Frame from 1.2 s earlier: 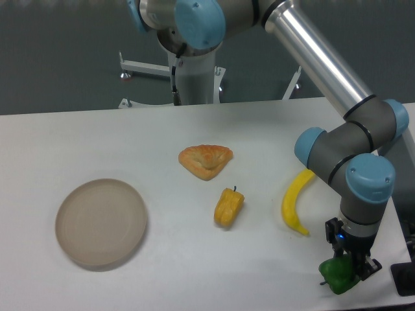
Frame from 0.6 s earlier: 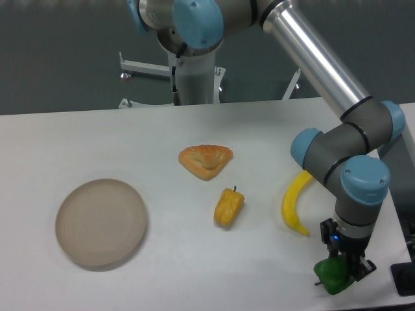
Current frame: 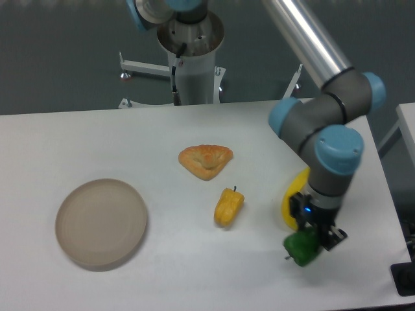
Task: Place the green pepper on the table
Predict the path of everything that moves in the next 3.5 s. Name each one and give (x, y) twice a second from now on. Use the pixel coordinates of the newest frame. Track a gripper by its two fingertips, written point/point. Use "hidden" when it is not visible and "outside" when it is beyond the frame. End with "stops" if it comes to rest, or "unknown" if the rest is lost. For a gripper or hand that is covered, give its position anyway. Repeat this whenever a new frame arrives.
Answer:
green pepper: (303, 246) (246, 243) (212, 251) (202, 255) stops
gripper: (315, 243)/(306, 235) (249, 239)/(240, 232) (218, 247)/(207, 243) (208, 252)/(197, 248) (207, 252)/(196, 248) (230, 254)/(197, 239) (291, 243)/(258, 223) (338, 238)/(305, 215)

